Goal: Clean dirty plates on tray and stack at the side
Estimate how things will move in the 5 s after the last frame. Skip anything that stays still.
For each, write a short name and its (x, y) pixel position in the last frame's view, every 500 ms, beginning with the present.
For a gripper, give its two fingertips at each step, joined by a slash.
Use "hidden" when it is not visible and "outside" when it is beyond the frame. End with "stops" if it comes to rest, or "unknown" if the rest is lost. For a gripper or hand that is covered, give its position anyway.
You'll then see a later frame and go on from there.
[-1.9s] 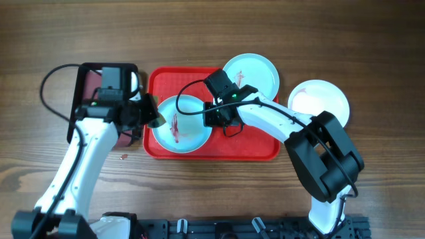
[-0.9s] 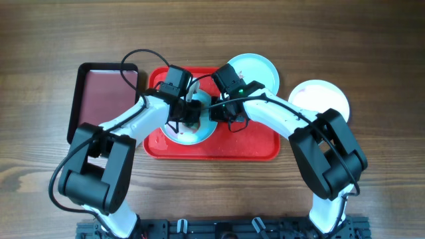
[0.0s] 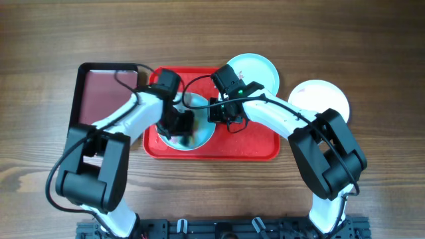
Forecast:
light blue plate: (187, 121) (182, 118) (182, 108) (189, 102) (185, 125) (187, 123) (187, 123) (187, 123) (187, 119) stops
green and yellow sponge: (186, 137) (183, 135) (178, 121) (190, 108) (191, 129) (201, 134) (201, 134) (202, 127) (198, 118) (175, 120) (201, 123)
robot's left gripper: (191, 134)/(191, 134) (180, 133)/(180, 133) (159, 113)/(159, 113) (190, 102)/(190, 102) (195, 127)/(195, 127) (201, 132)/(201, 132) (201, 131)/(201, 131) (201, 128)/(201, 128) (191, 112)/(192, 112) (174, 116)/(174, 116) (202, 120)/(202, 120)
robot's right gripper: (213, 117)/(213, 117) (210, 116)/(210, 116) (208, 118)/(208, 118) (212, 114)/(212, 115) (213, 109)/(213, 109) (206, 118)/(215, 119) (219, 108)/(230, 109) (215, 119)/(215, 119) stops

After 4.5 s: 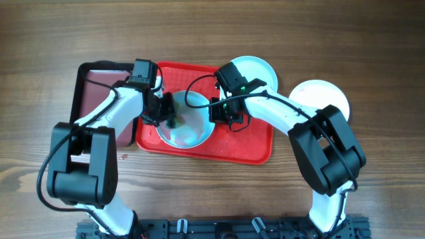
light blue plate: (185, 119) (185, 119) (183, 123) (184, 121) (184, 120) (185, 120) (186, 120) (185, 115) (183, 108) (190, 110) (194, 107)
green and yellow sponge: (175, 120) (201, 123) (176, 118) (194, 123) (201, 125) (200, 126) (198, 127) (187, 122) (169, 114) (153, 99) (150, 95)
robot's left gripper: (174, 116)/(174, 116) (202, 120)/(202, 120) (172, 112)/(172, 112) (199, 132)/(199, 132) (185, 105)/(185, 105) (160, 134)/(160, 134) (192, 126)/(192, 126) (181, 135)/(181, 135) (159, 106)/(159, 106) (147, 82)/(148, 82) (146, 87)/(146, 87)
robot's right gripper: (213, 119)/(213, 119) (213, 119)/(213, 119) (212, 120)/(212, 120) (212, 120)/(212, 120) (212, 120)/(212, 120) (210, 120)/(210, 120) (214, 118)/(214, 118) (213, 118)/(214, 118) (210, 118)/(210, 118) (214, 118)/(214, 118) (226, 102)/(226, 102)

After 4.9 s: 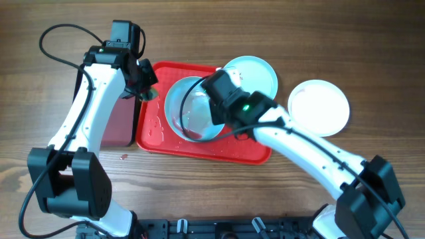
light blue plate: (195, 109) (193, 94) (196, 86) (197, 88) (201, 108) (251, 92) (292, 94) (313, 107) (323, 110) stops
green and yellow sponge: (149, 94) (152, 101) stops
robot's left gripper: (145, 85)/(145, 85) (150, 96)/(150, 96) stops
robot's right gripper: (226, 103)/(226, 103) (223, 91)/(223, 91) (214, 84)/(215, 84) (214, 85)/(214, 85) (223, 105)/(223, 105) (280, 97)/(280, 97) (322, 105)/(322, 105) (338, 128)/(338, 128) (345, 133)/(346, 133) (346, 133)/(350, 137) (321, 115)/(339, 127)

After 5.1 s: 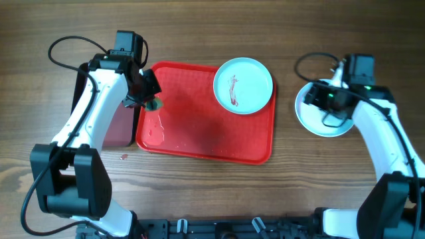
light blue plate: (243, 86) (243, 86) (243, 86) (240, 81) (241, 78) (242, 79) (236, 89) (219, 108) (217, 110) stops
robot's right gripper: (305, 95)/(325, 105) (269, 111)/(287, 113) (269, 116)/(274, 116) (270, 107)/(271, 107) (268, 104)/(282, 105) (261, 88)/(268, 90) (265, 101)/(266, 101) (239, 116)/(245, 117) (231, 103)/(247, 102) (235, 92)/(245, 88) (238, 100)/(244, 98)

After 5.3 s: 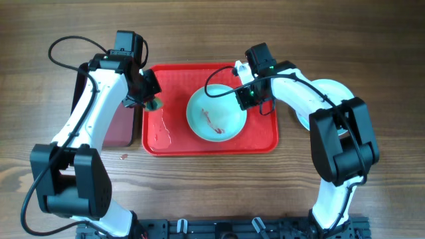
light blue plate: (216, 113) (204, 105) (199, 100) (199, 100) (199, 99) (197, 99) (195, 101) (195, 102) (195, 104) (193, 109) (192, 111)
green and yellow sponge: (153, 104) (154, 103) (167, 104) (180, 109) (195, 106) (193, 99) (190, 98) (195, 99) (200, 100) (193, 119) (194, 126)
robot's left gripper: (150, 96)/(150, 96) (150, 95)/(151, 95) (168, 98)/(168, 98) (181, 101)/(182, 101) (205, 108)/(205, 108) (190, 82)/(190, 82) (180, 92)/(180, 92) (207, 122)/(207, 122) (198, 97)/(198, 97) (174, 113)/(174, 113) (195, 134)/(195, 134)
robot's right gripper: (241, 102)/(241, 102) (225, 108)/(231, 110) (226, 103)/(226, 103) (226, 103)/(226, 103) (226, 103)/(226, 103) (225, 103)/(225, 103) (222, 104)/(222, 104) (223, 103)/(223, 103) (222, 102)/(223, 102) (218, 105)/(218, 105) (219, 105)/(219, 105)

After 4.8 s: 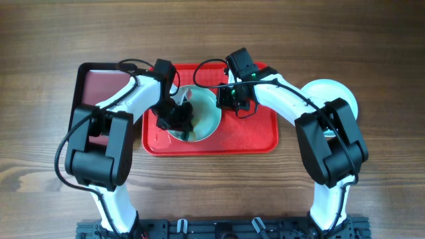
light blue plate: (192, 113) (193, 108) (193, 104) (194, 100) (192, 104) (193, 101) (193, 100) (192, 101) (204, 96) (227, 89) (234, 74)
green and yellow sponge: (189, 129) (201, 121) (203, 116) (204, 113) (189, 112) (195, 107) (191, 105) (169, 105) (160, 105) (160, 110) (160, 110)
robot's left gripper: (191, 131)/(192, 131) (205, 120)/(205, 120) (169, 106)/(169, 106) (206, 104)/(206, 104) (194, 115)/(194, 115) (182, 85)/(182, 85) (209, 114)/(209, 114) (166, 93)/(166, 93) (157, 97)/(157, 97) (157, 102)/(157, 102) (158, 102)/(158, 102)
robot's right gripper: (219, 105)/(219, 105) (220, 104)/(220, 104) (219, 104)/(220, 104) (222, 103)/(222, 103) (220, 104)/(220, 104) (220, 104)/(220, 104) (221, 104)/(221, 104) (217, 98)/(222, 99) (230, 101)/(230, 101) (256, 85)/(256, 85) (250, 77)/(250, 77)

